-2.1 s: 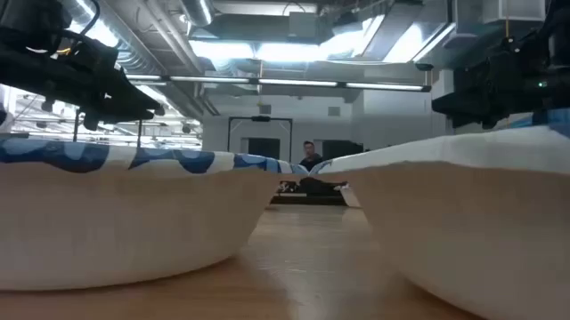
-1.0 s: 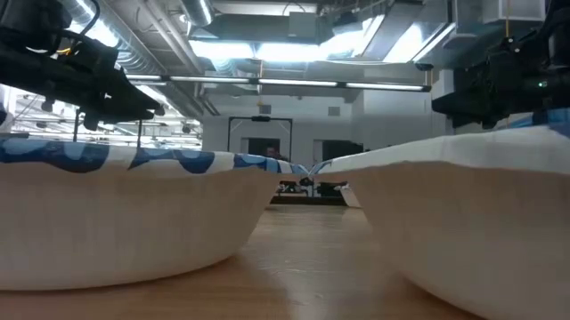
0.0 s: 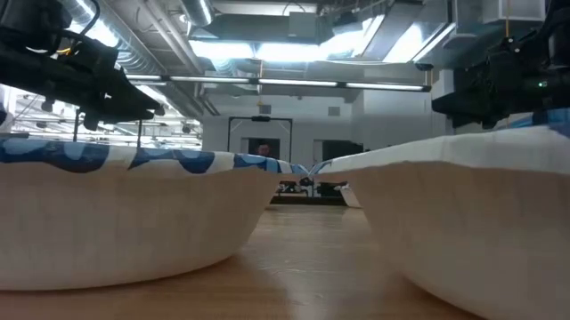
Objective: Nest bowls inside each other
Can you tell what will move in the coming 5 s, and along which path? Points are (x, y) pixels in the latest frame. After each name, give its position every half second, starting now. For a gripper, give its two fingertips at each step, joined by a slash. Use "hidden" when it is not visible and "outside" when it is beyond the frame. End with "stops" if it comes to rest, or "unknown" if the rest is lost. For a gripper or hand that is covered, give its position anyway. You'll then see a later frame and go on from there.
robot's right gripper: (432, 109)/(432, 112) (432, 109)/(432, 112) (432, 98)/(433, 104) (432, 97)/(433, 104) (434, 84)/(433, 92) (444, 115)/(445, 120) (449, 160)/(453, 164) (436, 146)/(439, 147) (429, 148)/(436, 148) (439, 174)/(449, 170) (449, 198)/(456, 191)

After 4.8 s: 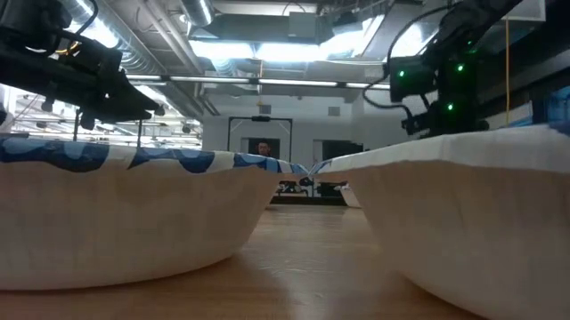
blue-patterned paper bowl: hidden hidden hidden hidden hidden hidden (411, 99) (421, 108) (413, 149) hidden hidden
robot's right gripper: (448, 193)/(455, 186) (449, 202)/(455, 194) (450, 200)/(453, 197) (451, 199)/(451, 198) (470, 195)/(470, 195) (428, 127)/(428, 127) (426, 47)/(426, 47) (478, 47)/(478, 47) (436, 146)/(436, 146) (428, 154)/(415, 151) (332, 108)/(337, 108)

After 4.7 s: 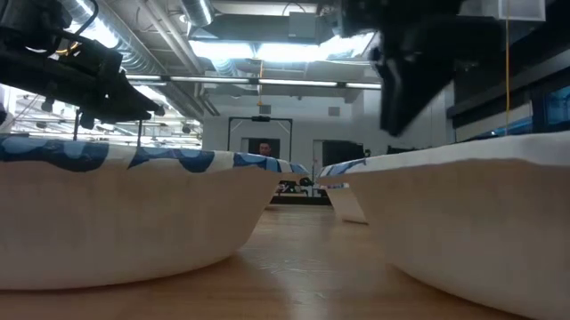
blue-patterned paper bowl: hidden hidden hidden hidden hidden hidden hidden hidden (358, 193) (350, 143) (351, 96)
robot's right gripper: (386, 138)/(378, 130) (327, 91)/(332, 92) (348, 97)/(353, 99) (355, 128)/(362, 129) (350, 134)/(361, 138) (361, 163)/(364, 161) (367, 194)/(369, 187) (367, 193)/(369, 190) (363, 188)/(363, 188) (343, 122)/(343, 123) (356, 54)/(356, 54)

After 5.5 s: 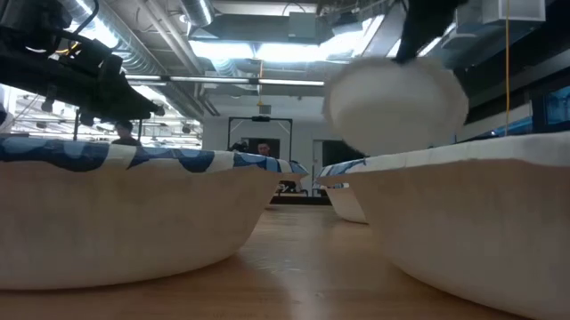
blue-patterned paper bowl: (119, 213) (119, 213) (119, 213) (119, 213) (119, 213) (119, 213) (119, 213) (119, 213) (110, 213) (96, 213) (96, 213)
blue-patterned paper bowl: (484, 223) (484, 223) (484, 223) (484, 223) (484, 223) (484, 223) (484, 223) (484, 222) (472, 197) (436, 135) (408, 95)
blue-patterned paper bowl: (395, 108) (408, 160) hidden hidden hidden hidden hidden hidden hidden hidden (420, 188)
blue-patterned paper bowl: (397, 203) (410, 203) (419, 203) stops
robot's right gripper: (401, 74)/(401, 74) (417, 140)/(417, 141) (390, 132)/(392, 137) (327, 108)/(332, 120) (327, 102)/(328, 117) (416, 54)/(394, 81) (469, 178)/(442, 186) (460, 197)/(443, 201) (437, 169)/(437, 169) (384, 78)/(384, 78) (402, 89)/(402, 89)

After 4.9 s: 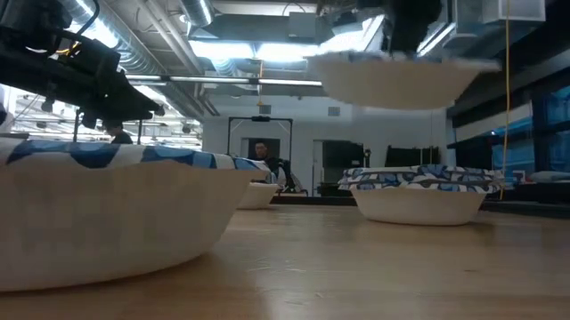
blue-patterned paper bowl: (403, 79) (421, 142) (411, 145) (415, 159) (416, 178) stops
robot's right gripper: (394, 72)/(394, 72) (414, 141)/(414, 141) (405, 140)/(405, 141) (412, 139)/(412, 140) (411, 138)/(411, 143) (457, 107)/(449, 130) (550, 114)/(509, 129) outside outside outside outside

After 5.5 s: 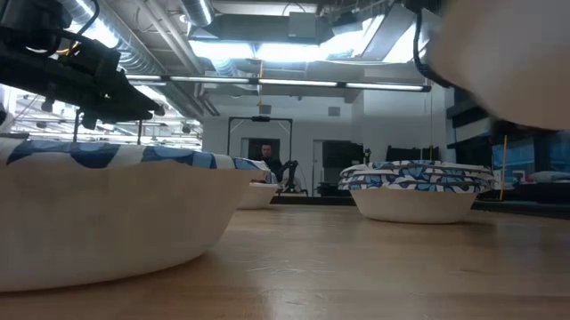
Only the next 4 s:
blue-patterned paper bowl: (416, 202) (416, 202) (416, 202) (416, 202) (412, 202) (408, 202) stops
blue-patterned paper bowl: (530, 59) (470, 100) (421, 138) (417, 159) (412, 170) (408, 174) stops
robot's left gripper: (152, 117)/(158, 110) (152, 117)/(158, 110) (152, 117)/(158, 110) (152, 117)/(158, 110) (152, 117)/(158, 110) (152, 117)/(158, 110) (152, 117)/(158, 110) (157, 110)/(160, 105) (171, 98)/(172, 96)
robot's right gripper: outside (439, 112)/(439, 112) (453, 135)/(453, 135) (452, 145)/(452, 146) (440, 172)/(443, 174) (432, 164)/(444, 176) (412, 148)/(424, 160) (373, 50)/(374, 68) (367, 55)/(369, 73)

